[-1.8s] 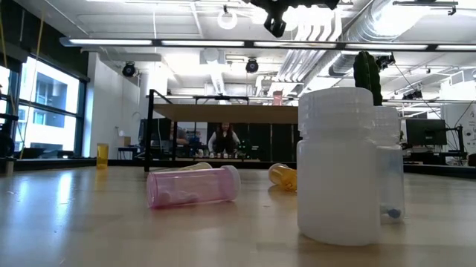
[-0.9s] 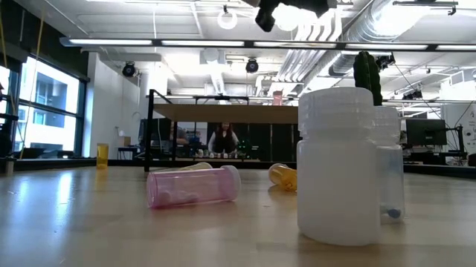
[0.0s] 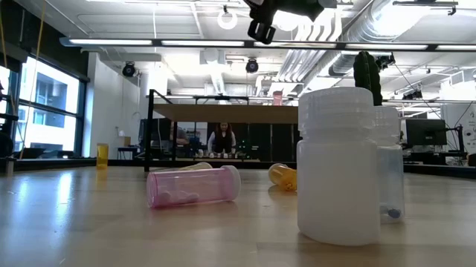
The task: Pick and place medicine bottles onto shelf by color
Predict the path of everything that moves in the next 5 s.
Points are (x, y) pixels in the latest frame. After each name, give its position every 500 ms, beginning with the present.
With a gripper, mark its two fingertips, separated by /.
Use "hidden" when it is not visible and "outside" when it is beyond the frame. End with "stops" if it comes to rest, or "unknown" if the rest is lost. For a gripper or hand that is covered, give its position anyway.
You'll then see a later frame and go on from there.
small tan bottle: hidden hidden hidden hidden hidden hidden hidden hidden hidden (258, 3) (249, 14)
robot's right gripper: outside outside outside outside outside outside outside outside outside outside (242, 12)/(242, 18)

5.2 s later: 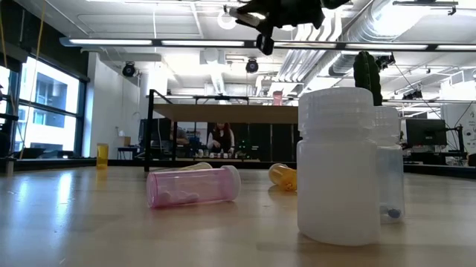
small tan bottle: (245, 16) (237, 2) (227, 1) (208, 13) (193, 20) (185, 17) stops
robot's left gripper: outside outside (187, 3)/outside (180, 6)/outside (173, 0)/outside (174, 7)/outside (176, 7)/outside (177, 8)/outside (185, 8)/outside (186, 6)/(185, 1) (186, 7)/(185, 2)
robot's right gripper: (237, 12)/(237, 18) outside outside (205, 2)/(206, 6) (187, 17)/(188, 21) (179, 12)/(180, 16) (178, 11)/(179, 15) (179, 12)/(180, 16) (179, 13)/(180, 17) (178, 11)/(179, 16) (178, 12)/(181, 21)

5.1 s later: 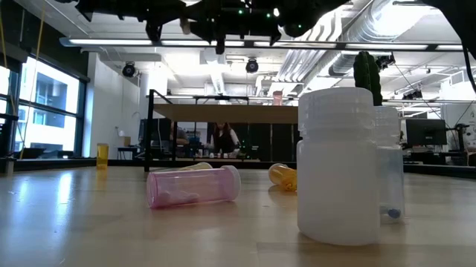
small tan bottle: (184, 19) (184, 32) (185, 51) (192, 76) (190, 97) (188, 98) stops
robot's left gripper: (186, 9)/(185, 4) (185, 22)/(186, 18) (187, 41)/(189, 39) (193, 64)/(195, 62) (193, 86)/(195, 85) (191, 90)/(193, 90) (191, 92)/(193, 91) (187, 95)/(191, 94) (187, 93)/(192, 92) (189, 81)/(196, 79) (182, 59)/(189, 56)
robot's right gripper: (179, 17)/(183, 27) (185, 21)/(189, 36) (200, 2)/(203, 17) (216, 7)/(220, 19) (222, 13)/(226, 24) (222, 15)/(227, 26) (222, 15)/(227, 26) (222, 18)/(227, 28) (222, 18)/(227, 28) (222, 18)/(227, 28) (227, 15)/(231, 26)

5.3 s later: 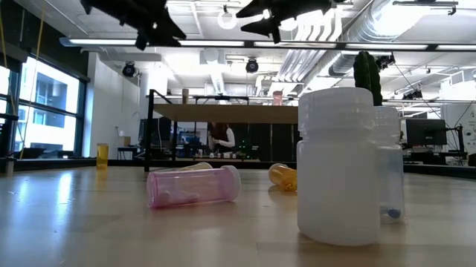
robot's left gripper: (180, 42)/(185, 35) (187, 29)/(188, 17) (191, 22)/(189, 7) (192, 18)/(190, 2) (191, 6)/outside outside outside outside outside (193, 8)/outside (193, 9)/outside
robot's right gripper: (236, 16)/(240, 28) (252, 18)/(257, 34) (276, 30)/(279, 46) (307, 50)/(304, 68) (328, 43)/(311, 59) (345, 101)/(326, 110) (336, 124)/(318, 132) (336, 139)/(319, 145) (334, 142)/(325, 146) (314, 106)/(308, 113) (275, 50)/(274, 58)

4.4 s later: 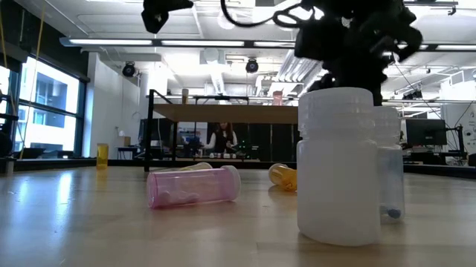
small white bottle: hidden hidden hidden (282, 52) (293, 76) (303, 99) stops
robot's left gripper: (193, 5)/outside (193, 9)/outside (194, 13)/outside (191, 24)/(195, 17) (186, 31)/(191, 27) (184, 34)/(190, 29) (183, 34)/(189, 30) (180, 41)/(187, 36) (178, 41)/(184, 33) (150, 44)/(156, 37) (113, 74)/(120, 74)
robot's right gripper: (326, 124)/(318, 129) (280, 57)/(278, 65) (268, 36)/(269, 42) (287, 40)/(291, 43) (298, 78)/(302, 80) (298, 95)/(302, 96) (297, 95)/(302, 98) (295, 94)/(303, 97) (291, 76)/(299, 79) (289, 64)/(297, 69) (289, 44)/(297, 50)

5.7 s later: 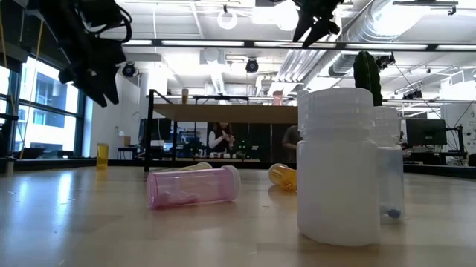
yellow pill bottle: (103, 156) (103, 156) (103, 156) (103, 156) (103, 156) (103, 156) (103, 156) (104, 152) (109, 143) (113, 134) (115, 128)
robot's left gripper: (108, 105)/(119, 103) (99, 110)/(116, 108) (95, 122)/(115, 121) (94, 125)/(116, 121) (93, 135)/(114, 131) (91, 142)/(113, 139) (97, 150)/(118, 146) (101, 149)/(113, 147) (103, 149)/(113, 148) (104, 137)/(114, 137) (120, 109)/(129, 108)

